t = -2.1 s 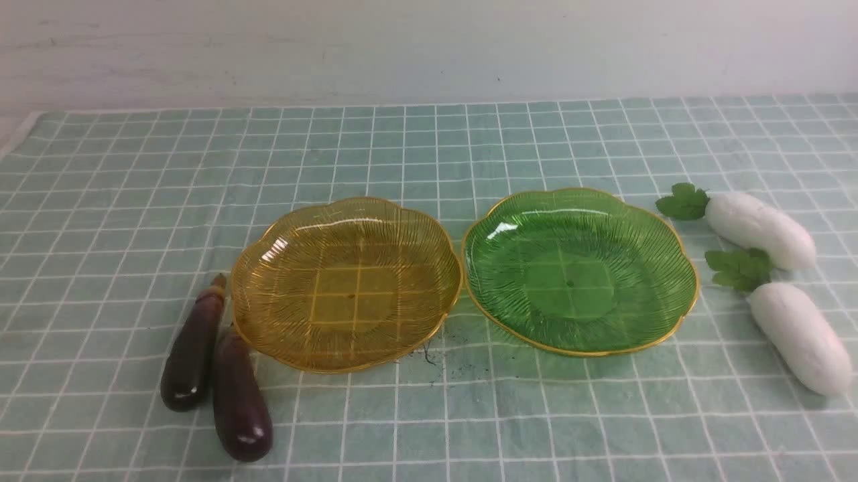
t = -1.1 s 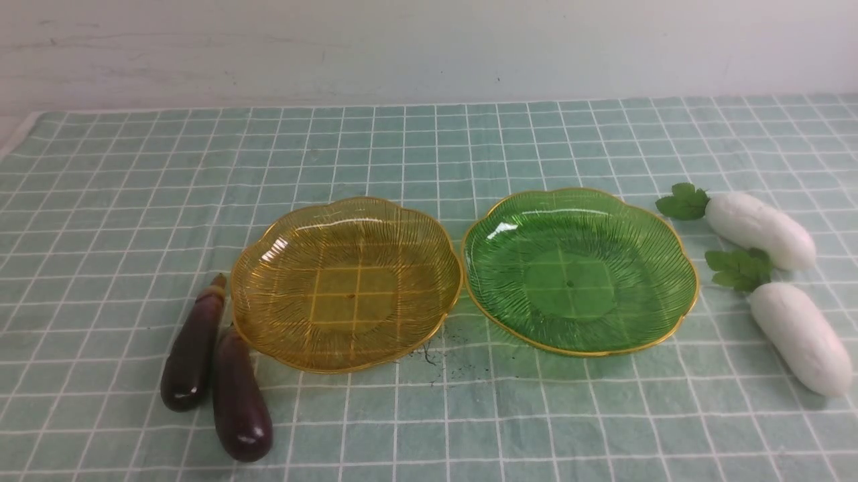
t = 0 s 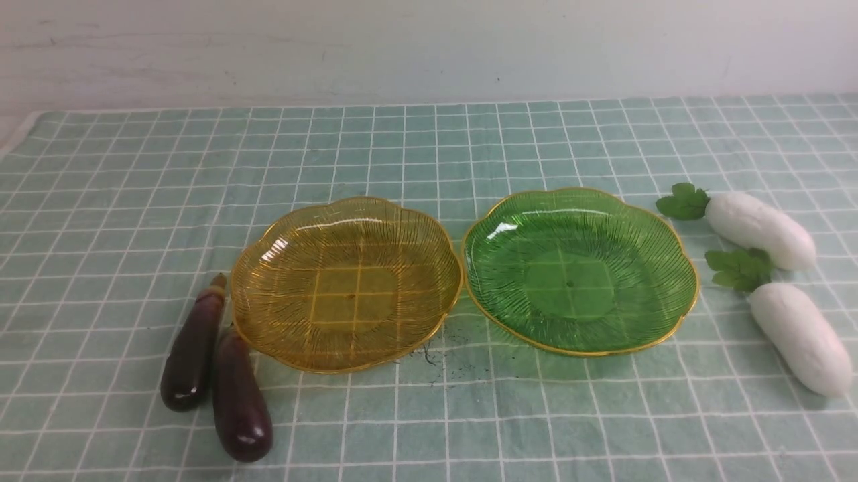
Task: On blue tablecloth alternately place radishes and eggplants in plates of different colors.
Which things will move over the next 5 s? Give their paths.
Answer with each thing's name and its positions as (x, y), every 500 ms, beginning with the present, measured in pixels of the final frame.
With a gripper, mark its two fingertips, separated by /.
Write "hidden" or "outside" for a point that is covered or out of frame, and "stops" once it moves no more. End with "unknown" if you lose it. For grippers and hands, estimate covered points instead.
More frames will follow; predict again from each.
white radish with green leaves: (791, 325) (791, 325) (791, 325) (791, 325) (791, 325) (791, 325) (778, 319) (786, 319) (769, 280) (664, 259) (579, 271)
robot's left gripper: outside (74, 456)/(74, 456) (20, 399)/(20, 399) (190, 444)/(190, 444) outside outside outside stops
robot's right gripper: outside outside outside (808, 338)/(808, 338) (791, 291)/(792, 291) (839, 288)/(843, 288) (791, 301)/(843, 297) (757, 342)/(818, 344) (762, 289)/(810, 292) (589, 255)/(625, 253) (546, 306)/(586, 295)

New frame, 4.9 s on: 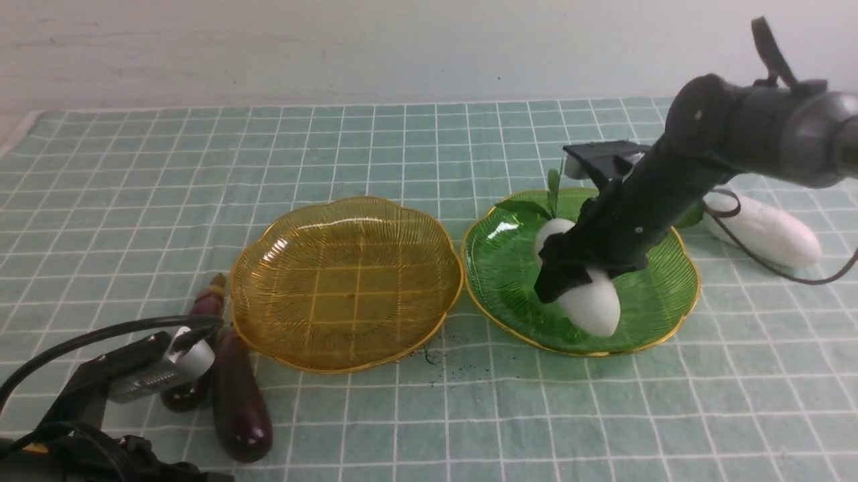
white radish with green leaves: (572, 269) (597, 276) (633, 261) (627, 263) stops
white radish with green leaves: (751, 226) (751, 226) (751, 226) (751, 226) (752, 223) (758, 221) (768, 214) (712, 119) (591, 245) (578, 269) (560, 285)
robot's left gripper: outside outside outside outside outside outside outside outside outside outside (204, 476)/(219, 474)
robot's right gripper: (545, 293)/(578, 284) (596, 286)/(642, 263) (673, 248)/(725, 219) (736, 239)/(792, 211) (764, 223)/(825, 206) (748, 213)/(806, 197) (756, 250)/(803, 235) (686, 125)/(735, 128) (584, 278)/(627, 265) (568, 301)/(611, 286) (571, 242)/(622, 228)

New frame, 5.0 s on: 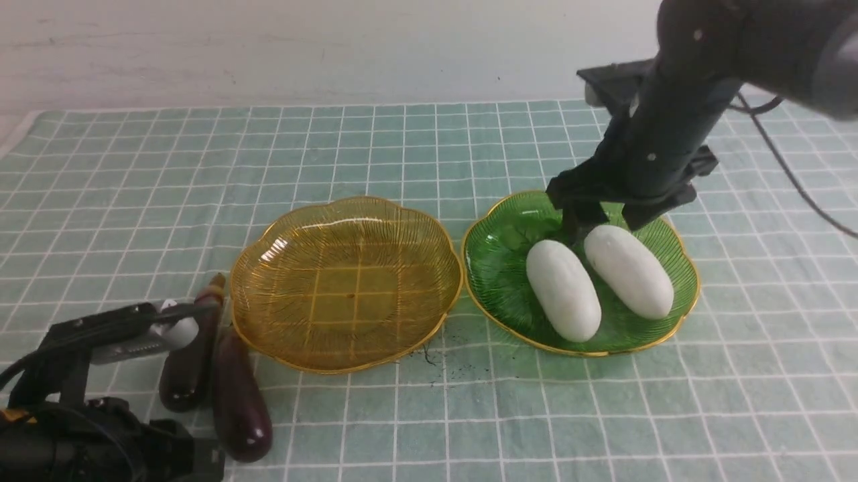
white radish with green leaves: (625, 266) (625, 266) (626, 265) (629, 267) (635, 271) (641, 275) stops
purple eggplant: (240, 392) (242, 392) (244, 391) (242, 365) (234, 300) (227, 235) (313, 235) (363, 274) (369, 288) (367, 296) (362, 297)
amber translucent plate: (347, 284) (347, 284) (347, 284) (349, 280) (354, 271) (360, 262) (361, 260) (364, 261) (362, 269) (359, 279) (357, 285)
robot's left gripper: (204, 476)/(219, 474) (184, 437)/(226, 424) (223, 439)/(261, 421) (233, 438)/(267, 424) (192, 422)/(230, 421) (189, 303)/(228, 300) (294, 264)/(325, 257) (343, 308)/(373, 304) (362, 340)/(391, 337) (364, 337)/(394, 334) (372, 244)/(408, 244)
robot's right gripper: (571, 242)/(622, 228) (651, 216)/(705, 202) (698, 334)/(752, 316) (699, 338)/(752, 320) (699, 338)/(752, 320) (699, 338)/(752, 320) (699, 338)/(752, 320) (700, 338)/(753, 319) (700, 338)/(753, 319) (700, 338)/(753, 319) (707, 337)/(721, 332)

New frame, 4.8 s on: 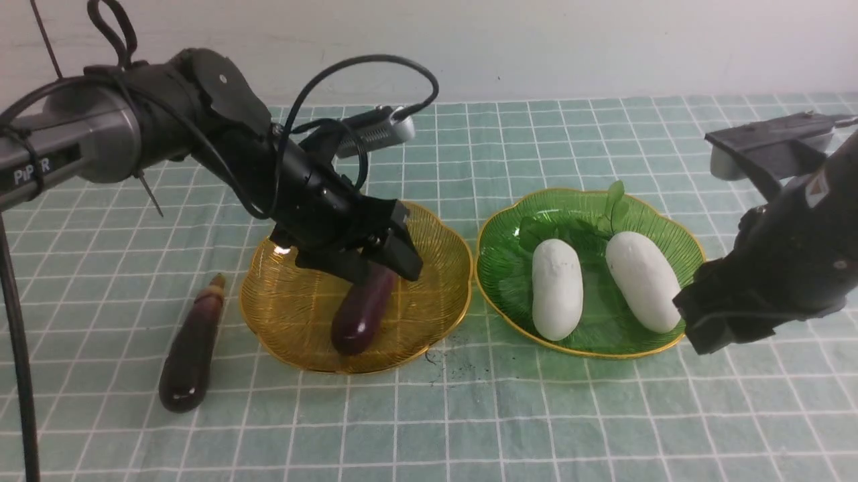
dark purple eggplant: (193, 348) (193, 348) (193, 348) (190, 349) (174, 353) (151, 340) (223, 283) (334, 255) (382, 295) (386, 311) (386, 311)
robot's left gripper: (373, 275)/(416, 271) (306, 205)/(315, 206) (175, 330)/(175, 330) (155, 338)/(196, 336) (165, 383)/(217, 380) (118, 384)/(159, 388) (176, 324)/(216, 332) (333, 273)/(365, 285) (341, 289)/(384, 300) (346, 320)/(370, 325) (352, 324)/(362, 326)
robot's right gripper: (699, 338)/(734, 325) (747, 356)/(750, 355) (834, 412)/(836, 410) (830, 388)/(832, 387) (827, 381)/(829, 380) (827, 380)/(830, 379) (807, 389)/(809, 388) (802, 389)/(804, 388) (798, 385)/(800, 384) outside outside

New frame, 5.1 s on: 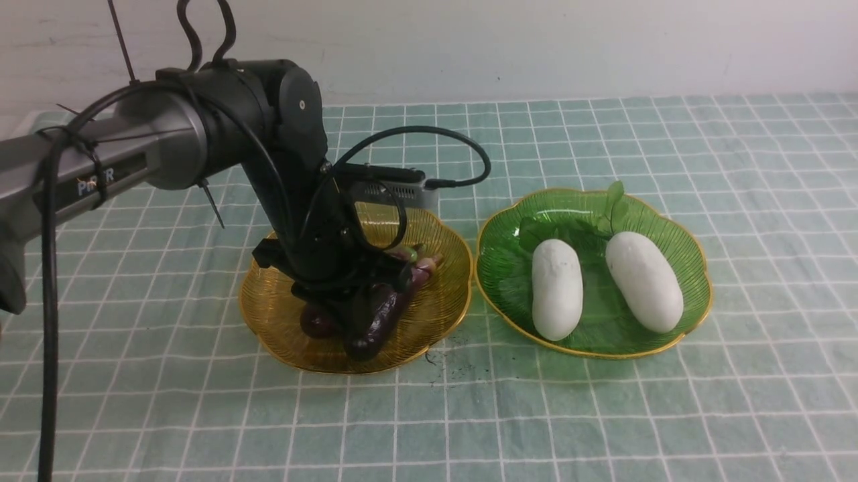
robot's left gripper: (351, 325)/(361, 327) (351, 325)/(361, 327) (352, 325)/(361, 327) (352, 325)/(361, 327) (356, 330)/(366, 332) (384, 283)/(394, 286) (264, 159)/(277, 165) outside outside (4, 368)/(21, 376) (70, 458)/(86, 462)

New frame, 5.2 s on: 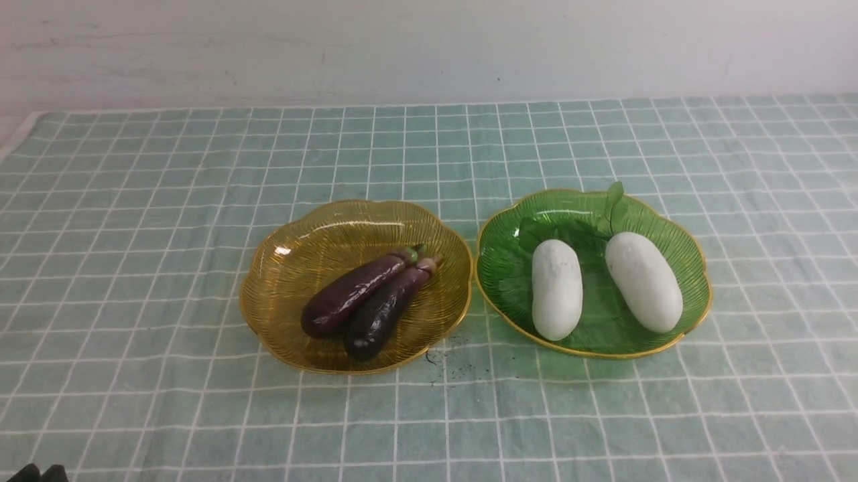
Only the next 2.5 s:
robot's left gripper: (45, 473)/(61, 474) outside stops

